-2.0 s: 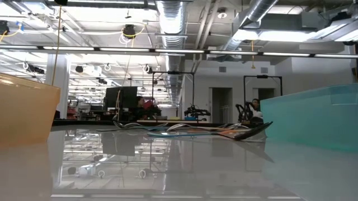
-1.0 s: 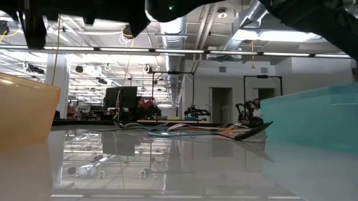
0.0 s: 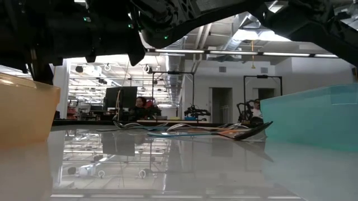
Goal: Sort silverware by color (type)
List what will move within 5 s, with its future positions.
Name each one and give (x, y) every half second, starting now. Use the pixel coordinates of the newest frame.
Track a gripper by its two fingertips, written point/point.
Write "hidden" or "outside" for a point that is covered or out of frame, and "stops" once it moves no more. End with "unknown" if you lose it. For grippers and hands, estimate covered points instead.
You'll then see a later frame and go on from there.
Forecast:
robot's left gripper: outside outside outside outside outside (97, 0)/outside (97, 3)/outside (99, 5)/outside (100, 7)/outside stops
robot's right gripper: outside outside outside (8, 17)/(14, 35) (108, 31)/(108, 38) outside/(176, 2) outside outside (209, 57)/(210, 61) (189, 117)/(191, 118) (190, 137)/(192, 136)

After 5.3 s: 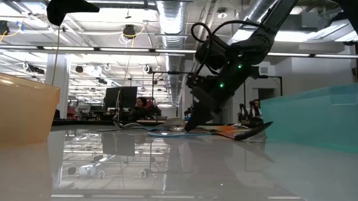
orange-handled metal spoon: (197, 127) (216, 92) (236, 57) (293, 39) (331, 69) hidden hidden hidden hidden hidden hidden
robot's left gripper: (100, 9)/outside (100, 9)/outside (100, 9)/outside (100, 9)/outside (102, 12)/(104, 3) (108, 25)/(112, 19) (116, 35)/(121, 29) stops
robot's right gripper: (191, 137)/(192, 137) (189, 112)/(189, 112) (211, 56)/(211, 56) (272, 46)/(273, 46) (333, 68)/(333, 68) (355, 110)/(355, 110) (346, 92)/(346, 92) (333, 112)/(333, 112) (337, 131)/(337, 131) (316, 124)/(316, 124) (320, 135)/(320, 135)

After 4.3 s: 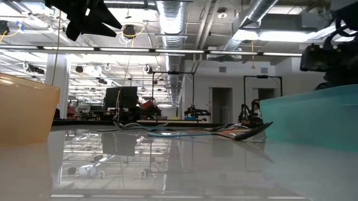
robot's right gripper: (323, 127)/(323, 127) (317, 126)/(317, 126) (318, 134)/(317, 135) (318, 135)/(317, 135) (325, 120)/(321, 125) (313, 79)/(309, 85) (278, 76)/(279, 77) (296, 97)/(297, 97) (313, 113)/(314, 113) (324, 108)/(324, 108) (280, 88)/(281, 88)

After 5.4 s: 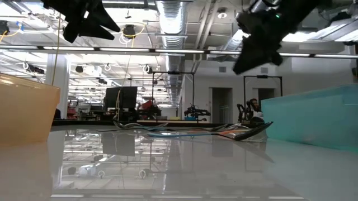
robot's left gripper: (115, 38)/(120, 31) (114, 37)/(119, 32) (115, 38)/(120, 32) (116, 42)/(122, 36) (119, 48)/(126, 42) stops
robot's right gripper: (233, 72)/(237, 75) (212, 51)/(215, 55) (210, 49)/(213, 52) (205, 72)/(208, 74) (189, 96)/(193, 96) (186, 104)/(190, 104) (187, 115)/(190, 115) (186, 128)/(191, 127) (188, 136)/(194, 135) (185, 136)/(191, 135) (174, 116)/(180, 116)

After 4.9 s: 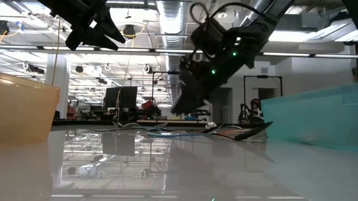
black spoon: (195, 130) (195, 130) (197, 130) (199, 130) (201, 130) (201, 130) (201, 130) (201, 130) (211, 110) (223, 85) (252, 53)
robot's right gripper: (173, 115)/(179, 115) (175, 125)/(181, 124) (178, 134)/(183, 133) (183, 135)/(184, 135) (181, 115)/(181, 115) (205, 131)/(209, 130) (197, 133)/(203, 131) (202, 141)/(203, 140) (203, 130)/(203, 130) (205, 91)/(205, 91) (238, 58)/(238, 59)

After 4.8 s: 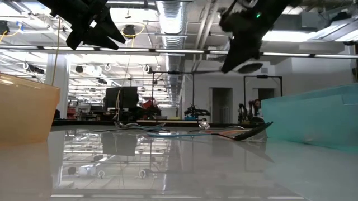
black spoon: (230, 70) (284, 27) (305, 1) hidden hidden hidden hidden hidden hidden hidden hidden
robot's right gripper: (222, 72)/(223, 73) (268, 28)/(268, 28) outside outside outside outside outside (284, 13)/(277, 26) (218, 77)/(214, 82) (216, 138)/(213, 135) (212, 145)/(212, 144)

